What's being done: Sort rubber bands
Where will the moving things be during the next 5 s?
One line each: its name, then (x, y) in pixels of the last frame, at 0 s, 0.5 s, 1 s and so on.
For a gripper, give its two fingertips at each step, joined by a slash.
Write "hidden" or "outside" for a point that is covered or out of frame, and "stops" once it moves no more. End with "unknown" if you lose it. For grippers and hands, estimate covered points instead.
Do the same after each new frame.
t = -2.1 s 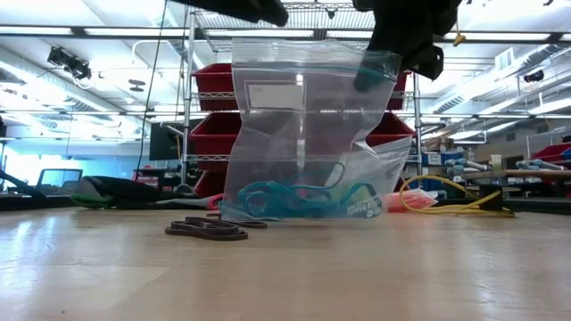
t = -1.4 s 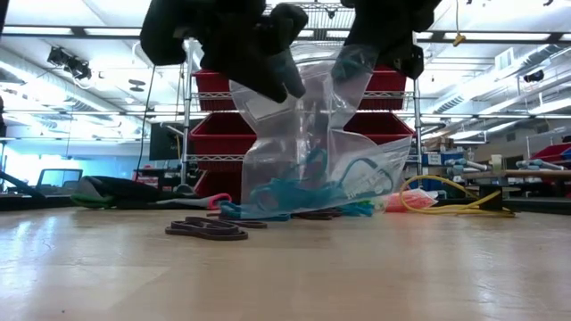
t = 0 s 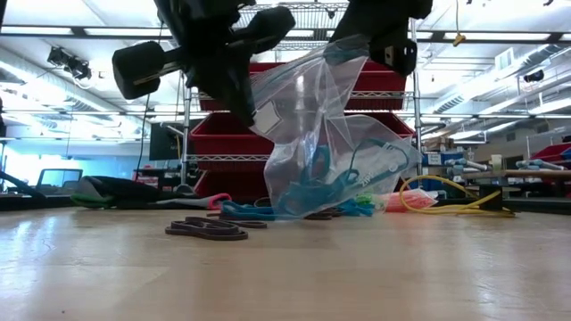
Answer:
clear zipper bag with blue rubber bands: (328, 134) (278, 104) (242, 130) (260, 138) (250, 127) (230, 105) (166, 143) (170, 144) (177, 123) (170, 123) (152, 152)
blue rubber band: (256, 211) (256, 211) (256, 212) (256, 212) (259, 213) (244, 214) (244, 214) (244, 214) (244, 214) (245, 180) (230, 53)
dark brown rubber band: (206, 230) (206, 230) (215, 229) stops
robot's left gripper: (253, 124)/(252, 124) (272, 59)/(271, 59) (229, 90)/(228, 90) (212, 106)/(212, 106) (186, 140)/(186, 140) (173, 87)/(173, 87) (108, 134)/(108, 134) (103, 127)/(103, 127) (107, 92)/(107, 92) (101, 82)/(101, 82) (87, 111)/(87, 111)
robot's right gripper: (329, 59)/(329, 59) (316, 92)/(316, 92) (267, 118)/(267, 118) (239, 57)/(253, 82) outside/(283, 10) (331, 100)/(341, 107) (330, 147)/(337, 155) (286, 186)/(293, 188) (256, 230)/(266, 227) (275, 212)/(275, 212) (239, 42)/(239, 42)

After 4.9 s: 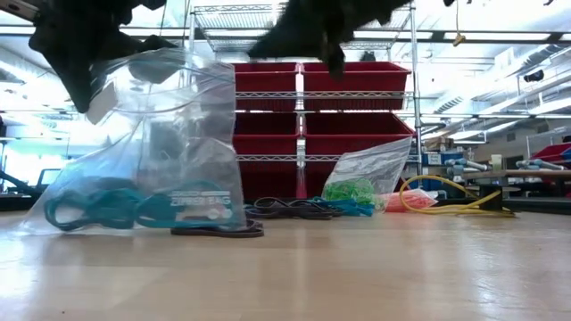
clear zipper bag with blue rubber bands: (152, 152) (153, 152) (152, 155) (159, 145) (166, 139) (170, 137) (172, 135) (175, 134) (177, 134) (199, 117) (270, 62)
blue rubber band: (243, 54) (182, 50) (175, 73) (176, 94) (174, 148) (172, 164) (171, 169) (170, 171) (172, 169) (192, 152) (250, 99)
blue rubber band: (346, 207) (346, 207) (346, 207) (346, 207) (346, 207) (346, 207) (346, 207) (345, 206) (344, 203) (351, 185) (375, 152)
blue rubber band: (353, 209) (353, 209) (353, 209) (353, 209) (353, 209) (353, 209) (353, 209) (352, 208) (350, 206) (352, 190) (371, 158)
blue rubber band: (341, 208) (341, 208) (341, 208) (341, 208) (341, 208) (341, 208) (341, 208) (340, 207) (340, 203) (346, 186) (369, 152)
robot's left gripper: (85, 113)/(85, 113) (90, 109)/(90, 109) (99, 113)/(99, 113) (129, 93)/(129, 93) (124, 96)/(124, 96) (124, 96)/(124, 96) (124, 95)/(124, 95) (124, 95)/(124, 95) (126, 96)/(123, 95) (136, 89)/(133, 89) (220, 8)/(218, 7)
robot's right gripper: (249, 56)/(249, 56) (177, 36)/(177, 36) (191, 78)/(191, 78) (199, 88)/(201, 90) (217, 48)/(230, 62) (361, 141)/(366, 135) (356, 197)/(364, 194) (345, 211)/(350, 211) (346, 209)/(346, 209) (349, 171)/(349, 171) (381, 147)/(381, 147)

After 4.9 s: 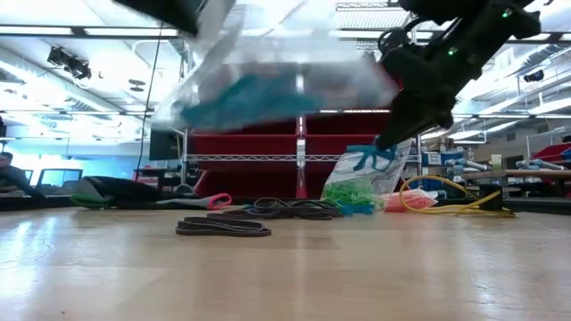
clear zipper bag with blue rubber bands: (272, 58) (259, 79) (247, 99) (232, 120) (208, 139) (207, 139) (212, 136) (214, 134) stops
blue rubber band: (252, 95) (242, 116) (231, 138) (219, 159) (198, 171) (198, 172) (203, 169) stops
blue rubber band: (375, 152) (376, 151) (377, 149) (384, 158) (419, 205) (426, 215) (426, 215) (419, 215) (349, 80) (265, 44) (226, 55)
blue rubber band: (371, 158) (371, 157) (372, 155) (374, 163) (384, 207) (385, 216) stops
blue rubber band: (368, 152) (369, 151) (370, 149) (368, 157) (357, 201) (355, 210) stops
robot's left gripper: (198, 35)/(195, 34) outside (258, 2)/(257, 1) (174, 92)/(173, 92) (161, 101)/(159, 101) (160, 101)/(158, 101) (165, 97)/(164, 97) stops
robot's right gripper: (380, 148)/(380, 148) (382, 147)/(382, 147) (384, 145)/(384, 145) (377, 140)/(378, 142) (345, 107)/(359, 123) (378, 145)/(387, 155) (436, 205)/(439, 208) (422, 232)/(422, 231) (365, 97)/(365, 97) (255, 40)/(255, 40) (219, 50)/(219, 50)

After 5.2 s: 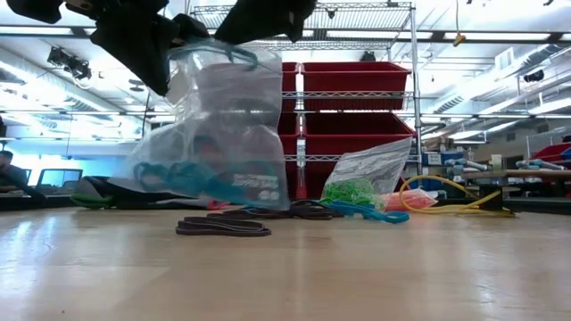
clear zipper bag with blue rubber bands: (214, 130) (212, 133) (211, 136) (212, 134) (219, 130) (222, 129) stops
blue rubber band: (203, 167) (202, 168) (200, 169) (204, 168) (212, 165) (214, 164) (216, 163) (217, 162) (217, 162) (212, 162) (206, 163)
blue rubber band: (225, 54) (227, 63) (229, 73) (217, 139) (217, 163) (219, 163) (221, 162) (221, 161) (221, 161) (216, 162) (210, 163)
blue rubber band: (385, 216) (385, 216) (385, 216) (385, 216) (384, 215) (377, 180) (358, 100) (287, 23) (250, 37) (240, 47) (233, 51)
robot's left gripper: (166, 94)/(164, 94) (167, 93)/(165, 93) (167, 93)/(165, 93) (167, 93)/(165, 93) (172, 90)/(170, 90) (173, 90)/(171, 89) (174, 88)/(173, 88) (176, 87)/(174, 87) (176, 87)/(174, 87) (176, 87)/(174, 87) (180, 84)/(179, 83)
robot's right gripper: (218, 44)/(218, 44) (234, 65)/(234, 65) (240, 55)/(249, 60) (346, 89)/(351, 90) (391, 206)/(396, 202) (395, 220)/(396, 220) (359, 104)/(359, 104) outside (232, 8)/(232, 8) (225, 35)/(225, 35) (217, 42)/(217, 42)

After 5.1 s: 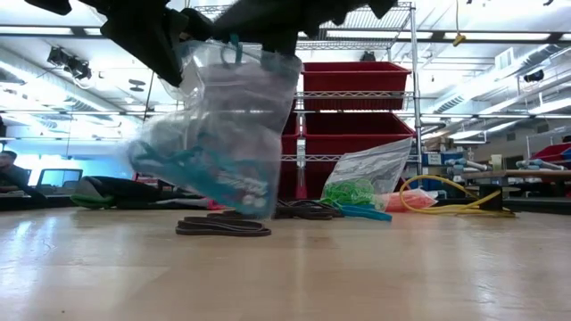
clear zipper bag with blue rubber bands: (223, 129) (232, 119) (241, 111) (241, 111) (239, 113) (230, 117) (227, 120) (210, 135) (198, 145) (208, 143) (189, 121)
blue rubber band: (204, 163) (222, 152) (234, 145) (233, 145) (226, 145) (215, 150) (215, 154) (201, 169) (190, 179) (197, 179) (172, 156)
blue rubber band: (209, 163) (226, 151) (238, 145) (237, 145) (231, 145) (219, 150) (219, 154) (206, 169) (194, 179) (201, 179) (177, 156)
blue rubber band: (232, 52) (235, 36) (239, 26) (239, 36) (243, 56) (245, 76) (251, 101) (236, 125) (213, 148) (206, 164) (179, 144)
blue rubber band: (362, 212) (362, 212) (362, 212) (362, 212) (362, 212) (362, 212) (362, 212) (362, 212) (362, 212) (364, 212) (356, 199)
robot's left gripper: (181, 83)/(179, 83) (192, 75)/(190, 74) (195, 72)/(193, 72) (195, 72)/(194, 71) (196, 71)/(195, 70) (197, 71)/(195, 71) (197, 71)/(195, 71) (190, 77)/(188, 77) (151, 108)/(149, 108) (158, 107)/(156, 107) (156, 68)/(154, 68)
robot's right gripper: (213, 28)/(213, 28) (213, 34)/(213, 34) outside (222, 2)/(222, 2) (232, 38)/(232, 38) (228, 66)/(231, 79) (249, 34)/(255, 67) (314, 11)/(318, 36) (378, 169)/(383, 171) (374, 205)/(381, 206) (354, 225)/(359, 223)

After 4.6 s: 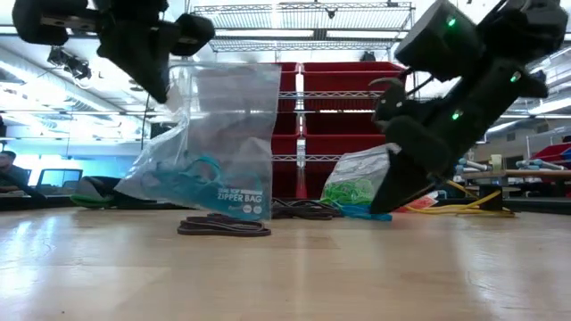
clear zipper bag with blue rubber bands: (210, 143) (184, 116) (181, 106) (194, 106) (207, 103) (223, 85) (227, 85) (225, 78) (241, 74) (269, 50) hidden
blue rubber band: (198, 179) (166, 150) (163, 143) (181, 150) (196, 151) (205, 127) (203, 121) (192, 100) (215, 105) (249, 85) hidden
blue rubber band: (203, 179) (170, 150) (167, 143) (184, 150) (199, 151) (209, 127) (207, 121) (196, 100) (219, 105) (254, 85) hidden
blue rubber band: (205, 168) (172, 138) (167, 132) (181, 141) (194, 144) (204, 119) (205, 113) (194, 91) (221, 92) (249, 68) hidden
blue rubber band: (364, 212) (354, 196) hidden hidden hidden hidden (256, 5) (250, 41) (255, 68) (288, 72) hidden
robot's left gripper: (166, 102)/(164, 102) (150, 63)/(148, 63) (126, 83)/(124, 83) (145, 117)/(143, 118) (175, 53)/(172, 54) (188, 40)/(186, 41) (196, 33)/(194, 34) (210, 11)/(208, 12) (210, 11)/(208, 12) outside outside
robot's right gripper: (371, 215)/(378, 215) (357, 220)/(360, 219) (322, 72)/(322, 72) outside outside outside (230, 10)/(230, 10) (247, 46)/(247, 46) outside/(251, 15) outside outside/(358, 5)

